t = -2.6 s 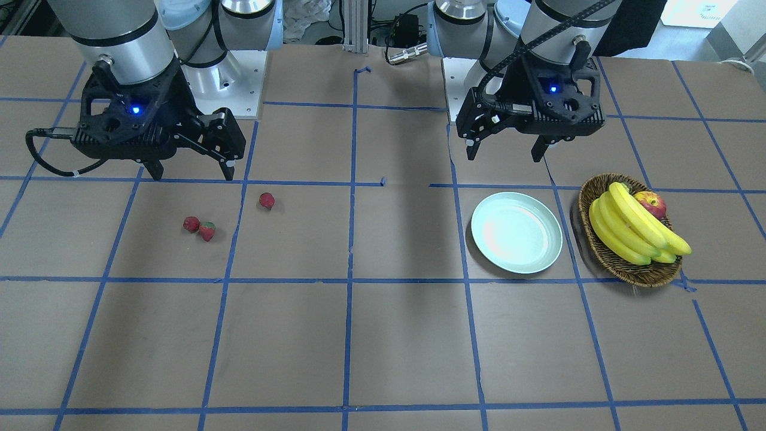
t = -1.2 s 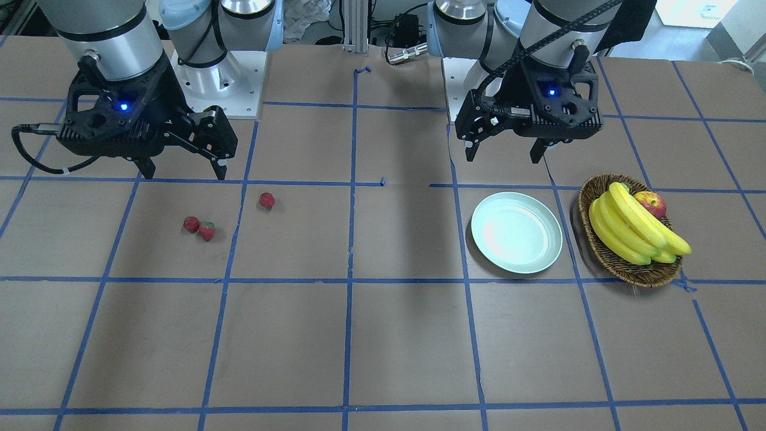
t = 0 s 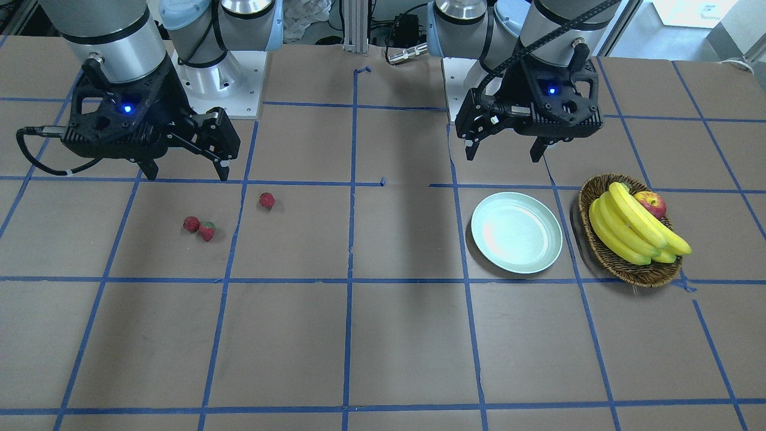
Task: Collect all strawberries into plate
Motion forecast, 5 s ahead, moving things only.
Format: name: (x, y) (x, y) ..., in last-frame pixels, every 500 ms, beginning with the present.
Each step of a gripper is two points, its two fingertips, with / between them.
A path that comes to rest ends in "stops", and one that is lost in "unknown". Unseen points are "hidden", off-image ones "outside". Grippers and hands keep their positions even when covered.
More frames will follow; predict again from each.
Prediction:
robot's left gripper: (530, 158)/(472, 157) (530, 159)/(471, 158) (530, 159)/(471, 158) (529, 159)/(471, 158) (527, 159)/(469, 158) (526, 158)/(468, 157) (525, 158)/(468, 156) (524, 158)/(467, 157) (518, 158)/(462, 157) (511, 158)/(455, 156) (511, 158)/(455, 156)
robot's right gripper: (224, 176)/(158, 176) (224, 177)/(159, 176) (224, 176)/(159, 176) (226, 177)/(161, 177) (232, 185)/(171, 183) (229, 184)/(169, 182) (221, 189)/(163, 185) (204, 206)/(151, 201) (207, 220)/(162, 219) (214, 216)/(172, 218) (212, 214)/(171, 222)

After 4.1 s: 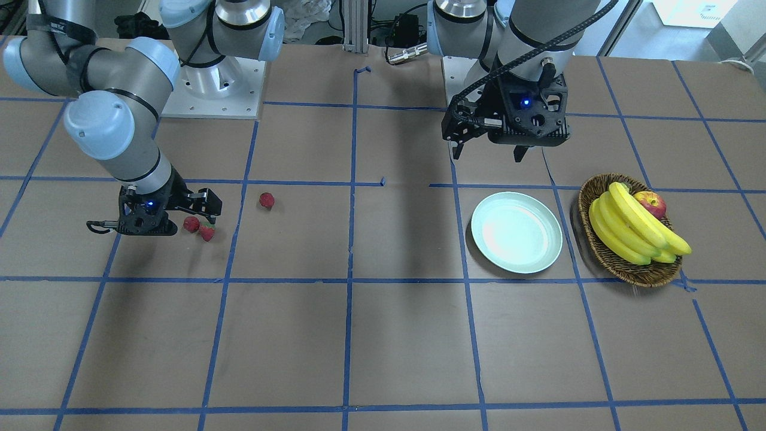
robot's right gripper: (212, 220)/(168, 220) (212, 214)/(170, 217) (213, 216)/(172, 226) (213, 219)/(176, 232) (214, 216)/(179, 231) (205, 221)/(189, 228) (200, 225)/(186, 231) (194, 233)/(178, 237) (255, 245)/(239, 247) (340, 246)/(325, 247) (383, 257)/(369, 257)

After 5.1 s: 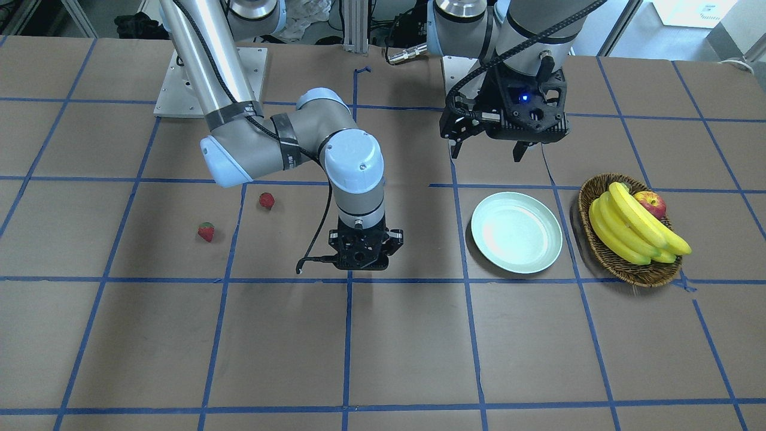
robot's right gripper: (385, 255)/(370, 255) (390, 245)/(360, 245) (347, 246)/(302, 245) (258, 253)/(211, 255) (220, 247)/(174, 249) (230, 233)/(188, 235) (220, 232)/(193, 234) (213, 238)/(199, 238) (274, 246)/(259, 247) (363, 230)/(349, 229) (411, 228)/(397, 229)

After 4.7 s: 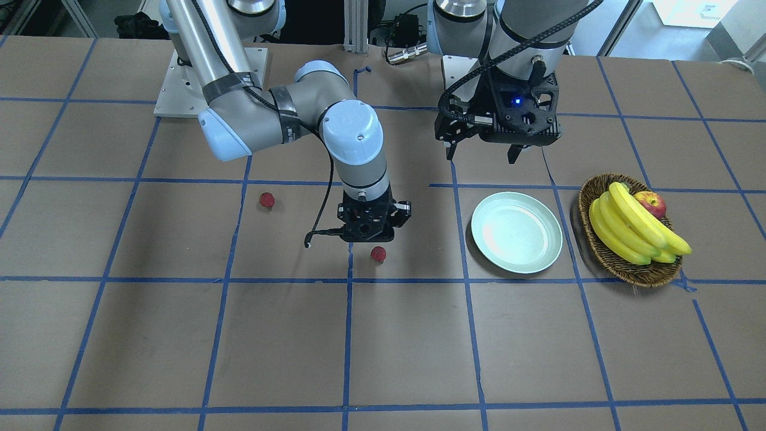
robot's right gripper: (386, 231)/(372, 231) (416, 230)/(402, 231) (413, 238)/(399, 239) (421, 236)/(390, 238) (413, 216)/(370, 217) (351, 209)/(306, 210) (301, 206)/(257, 211) (295, 210)/(253, 216) (288, 204)/(248, 208) (281, 201)/(253, 203) (278, 199)/(257, 201)

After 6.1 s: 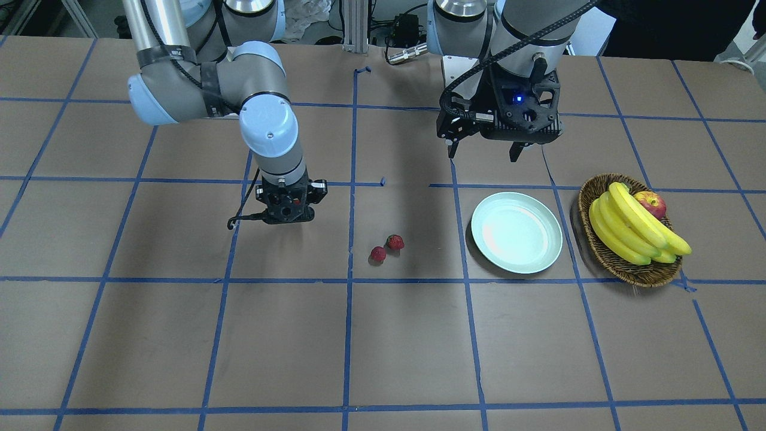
robot's left gripper: (512, 157)/(456, 155) (514, 157)/(457, 154) (516, 156)/(459, 153) (518, 156)/(461, 153) (522, 155)/(464, 153) (529, 157)/(471, 153) (529, 157)/(471, 154) (526, 159)/(469, 155) (524, 160)/(468, 156) (524, 159)/(467, 155) (521, 164)/(465, 161)
robot's right gripper: (350, 203)/(336, 204) (414, 213)/(399, 213) (426, 230)/(411, 230) (429, 231)/(407, 230) (434, 225)/(393, 224) (393, 223)/(348, 220) (304, 211)/(251, 204) (234, 190)/(175, 182) (210, 172)/(151, 161) (221, 163)/(162, 155) (216, 168)/(155, 161)

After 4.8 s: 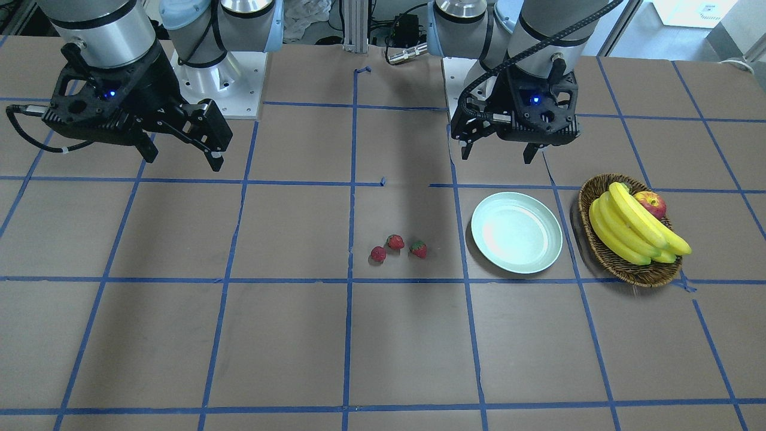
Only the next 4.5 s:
red strawberry: (419, 249) (419, 249) (419, 249) (419, 250) (419, 251) (419, 251) hidden hidden hidden (515, 231)
robot's left gripper: (523, 160)/(467, 156) (507, 192)/(456, 189) (478, 248)/(435, 248) (455, 256)/(417, 257) (442, 254)/(409, 256) (433, 250)/(412, 251) (433, 250)/(419, 250) (478, 250)/(463, 250) (525, 236)/(510, 235) (534, 232)/(509, 230)

